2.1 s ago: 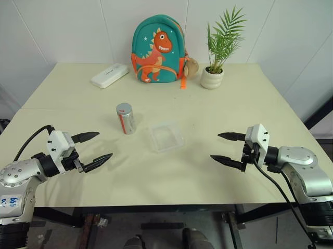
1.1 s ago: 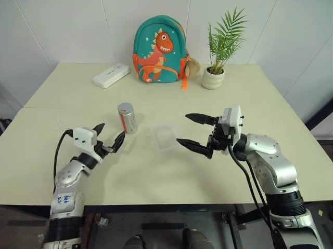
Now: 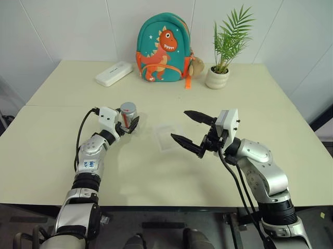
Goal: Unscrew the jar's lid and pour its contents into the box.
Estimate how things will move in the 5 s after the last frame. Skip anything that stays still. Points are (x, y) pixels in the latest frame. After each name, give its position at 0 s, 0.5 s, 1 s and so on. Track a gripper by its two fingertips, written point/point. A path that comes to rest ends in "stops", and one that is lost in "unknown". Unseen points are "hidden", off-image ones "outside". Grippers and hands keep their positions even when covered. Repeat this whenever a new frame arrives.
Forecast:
silver can-shaped jar with red stripe: (130, 118) (125, 117) (127, 125) (145, 131) (149, 134) (151, 137) (156, 145) (153, 143) stops
gray round lid with red mark: (128, 108) (124, 106) (126, 111) (143, 116) (148, 119) (150, 122) (156, 131) (153, 129) (152, 129) (152, 129) (152, 132)
left gripper: (121, 108)/(139, 116) (118, 110)/(133, 114) (123, 116)/(136, 123) (140, 123)/(152, 131) (144, 126)/(156, 135) (147, 128)/(159, 138) (151, 134)/(163, 149) (149, 132)/(161, 148) stops
right gripper: (184, 112)/(171, 134) (183, 115)/(170, 136) (171, 110)/(157, 127) (160, 109)/(146, 126) (153, 109)/(140, 126) (150, 112)/(142, 126) (153, 119)/(152, 139) (156, 113)/(155, 138) (149, 113)/(146, 139) (151, 111)/(146, 135) (180, 105)/(175, 125)

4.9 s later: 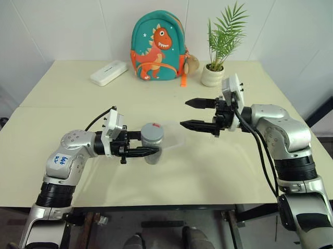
right gripper: (185, 103)/(180, 123) (159, 112)/(156, 135) (142, 116)/(137, 140) (146, 114)/(141, 138) (154, 115)/(149, 137) (162, 115)/(158, 136) (164, 116)/(160, 137) (158, 118)/(154, 140) (150, 120)/(146, 144) (146, 120)/(144, 136) (150, 116)/(146, 133)

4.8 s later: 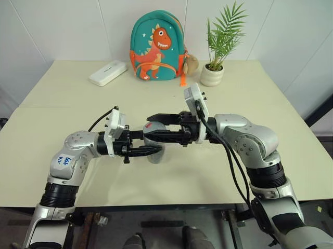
silver can-shaped jar with red stripe: (155, 144) (155, 145) (155, 145) (155, 145) (154, 142) (150, 140) (147, 127) (145, 113) (142, 104) (143, 101) (148, 100)
gray round lid with red mark: (155, 130) (154, 131) (154, 132) (155, 130) (173, 124) (220, 125) (228, 140) (233, 147) (237, 147) hidden hidden
left gripper: (150, 134)/(162, 148) (150, 135)/(162, 149) (151, 136)/(162, 150) (151, 135)/(162, 148) (149, 133)/(161, 147) (146, 132)/(158, 145) (142, 120)/(156, 130) (142, 107)/(153, 116) (140, 103)/(148, 101) (142, 104)/(149, 95) (147, 105)/(155, 95)
right gripper: (146, 119)/(143, 135) (157, 112)/(152, 130) (158, 112)/(152, 133) (149, 119)/(144, 139) (168, 116)/(162, 130) (216, 120)/(210, 127) (226, 121)/(213, 130) (209, 118)/(198, 133) (200, 121)/(189, 138) (201, 125)/(190, 141) (199, 126)/(187, 141)

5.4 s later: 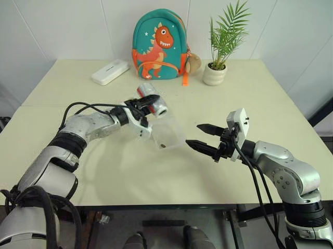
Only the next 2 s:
silver can-shaped jar with red stripe: (152, 100) (103, 101) (77, 118) (75, 121) (76, 121)
left gripper: (151, 105)/(160, 96) (96, 96)/(110, 99) (68, 115)/(85, 115) (63, 124)/(88, 127) (63, 133)/(84, 146)
right gripper: (197, 126)/(185, 141) (196, 126)/(185, 142) (194, 126)/(183, 143) (193, 122)/(184, 143) (206, 118)/(199, 144)

